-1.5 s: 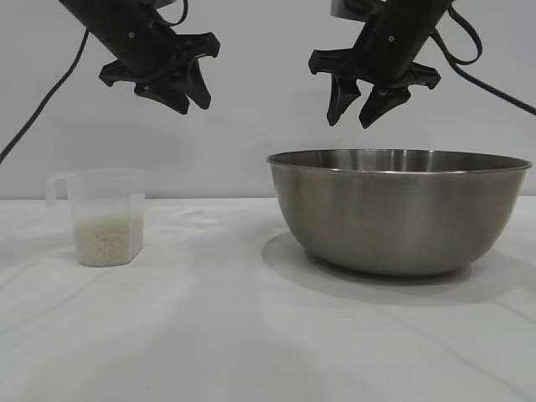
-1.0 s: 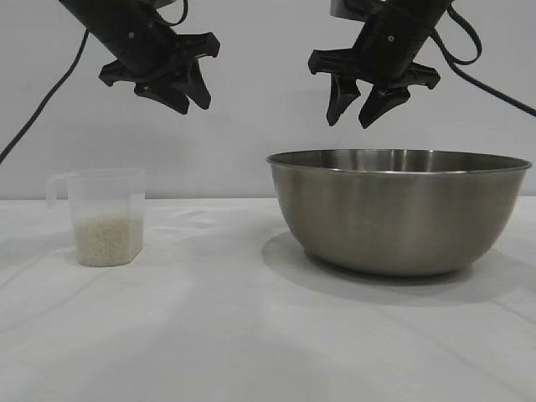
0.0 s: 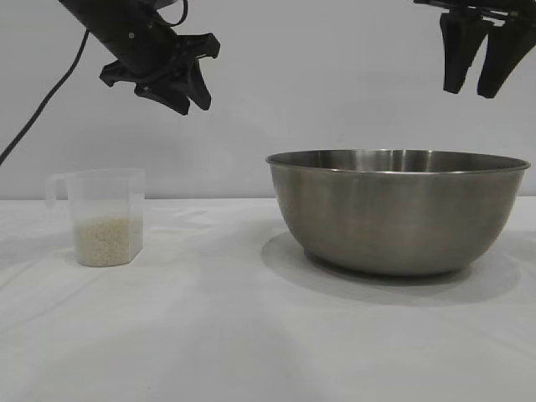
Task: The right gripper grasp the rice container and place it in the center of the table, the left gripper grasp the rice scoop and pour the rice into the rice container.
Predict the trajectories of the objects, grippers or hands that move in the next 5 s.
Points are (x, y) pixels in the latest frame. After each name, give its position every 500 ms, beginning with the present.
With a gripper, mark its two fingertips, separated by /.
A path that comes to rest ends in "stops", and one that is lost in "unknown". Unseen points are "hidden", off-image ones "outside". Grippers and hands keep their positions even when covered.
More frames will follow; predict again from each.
stainless steel bowl: (399, 209) (399, 209) (399, 209) (364, 209) (332, 211) stops
left gripper: (185, 112)/(207, 107) (185, 111)/(206, 106) (184, 110)/(206, 105) (183, 110)/(205, 105) (183, 110)/(205, 106) (183, 110)/(205, 106) (184, 110)/(206, 106) (185, 109)/(206, 105) (186, 107)/(207, 103) (186, 98)/(208, 94) (178, 66)/(200, 62)
right gripper: (451, 90)/(487, 95) (469, 138)/(492, 140) (486, 186)/(498, 184) (454, 186)/(464, 184) (405, 181)/(438, 177) (388, 102)/(432, 104) outside outside outside outside outside

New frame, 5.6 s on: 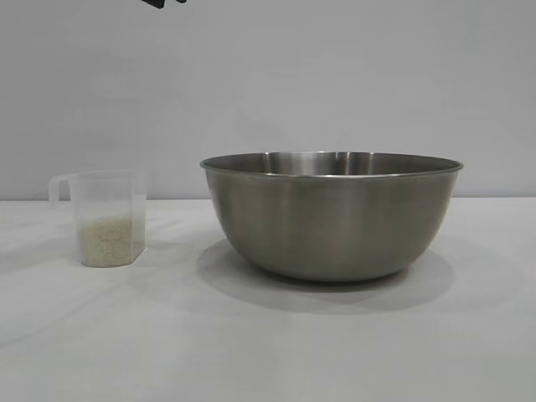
clear plastic rice scoop: (105, 215) (105, 215) (105, 215) (105, 215) (105, 215) (105, 215) (105, 215) (105, 216) (105, 217) (105, 218) (143, 169)
left gripper: (159, 6)/(182, 1) (136, 6)/(160, 3) (82, 11)/(111, 8) (54, 58)/(65, 26) (33, 124)/(19, 70) (36, 181)/(26, 147) (38, 210)/(28, 182) (47, 221)/(36, 201) (64, 209)/(51, 200) (82, 197)/(65, 199) (119, 151)/(116, 147)

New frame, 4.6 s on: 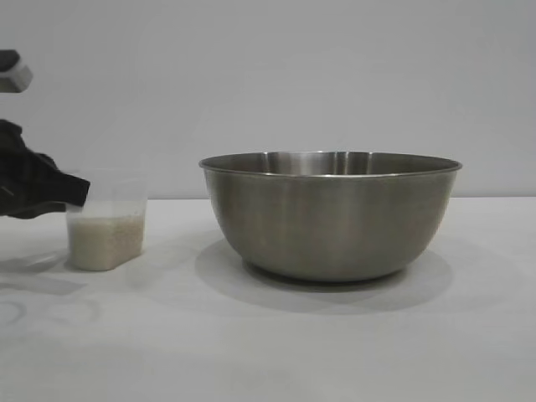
clear plastic rice scoop: (106, 218) (149, 162) (192, 106) (243, 88) (273, 99) (276, 116) (287, 98) (291, 93) (289, 100) (288, 80) (288, 51)
left gripper: (84, 195)/(67, 199) (124, 145)/(123, 139) (165, 96)/(178, 80) (228, 61)/(243, 50) (271, 58)/(287, 51) (282, 72)/(302, 69) (308, 57)/(321, 49) (326, 57)/(336, 46) (331, 67)/(343, 57) (321, 47)/(336, 40) (294, 20)/(314, 14)

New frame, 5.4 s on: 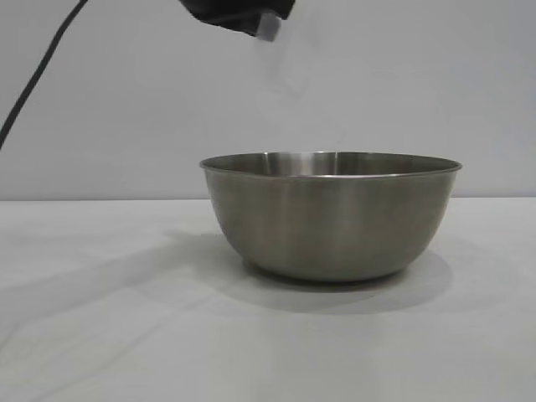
clear plastic rice scoop: (286, 49) (208, 75) (139, 110) (115, 177) (115, 207) (118, 217) stops
left gripper: (267, 31)/(287, 12) (185, 63)/(203, 37) (112, 101)/(127, 71) (90, 167)/(104, 142) (86, 197)/(99, 171) (81, 208)/(82, 181) (40, 227)/(32, 202) (3, 178)/(4, 151) outside outside outside

